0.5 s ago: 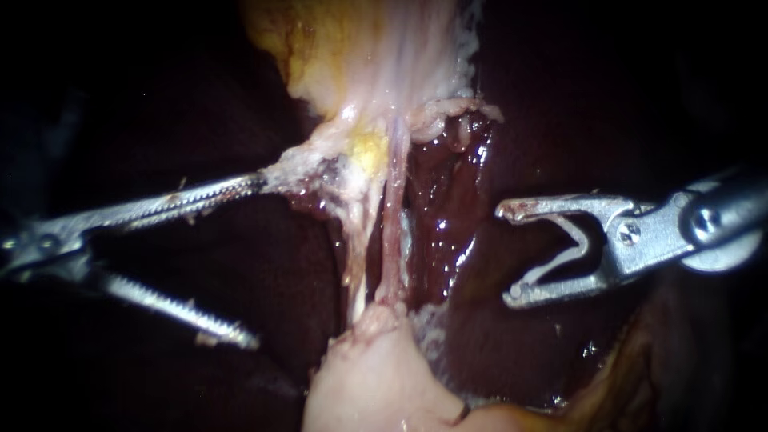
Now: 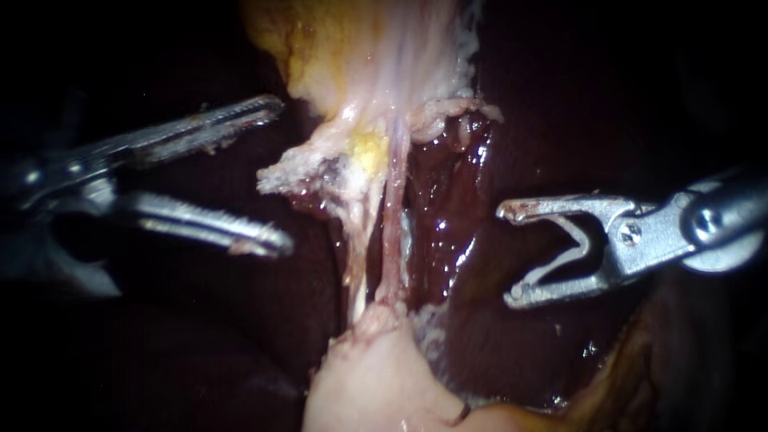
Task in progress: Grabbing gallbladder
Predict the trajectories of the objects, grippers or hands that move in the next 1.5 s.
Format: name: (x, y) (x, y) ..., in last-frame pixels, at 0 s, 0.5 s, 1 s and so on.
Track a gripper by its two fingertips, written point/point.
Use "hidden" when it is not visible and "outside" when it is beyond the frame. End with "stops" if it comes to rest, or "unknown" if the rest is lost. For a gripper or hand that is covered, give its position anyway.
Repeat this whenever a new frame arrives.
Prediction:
gallbladder: (366, 72) (373, 70) (362, 65) (350, 62)
left gripper: (280, 107)/(289, 246) (343, 174)/(343, 186) (300, 135)/(299, 146) (271, 108)/(270, 119)

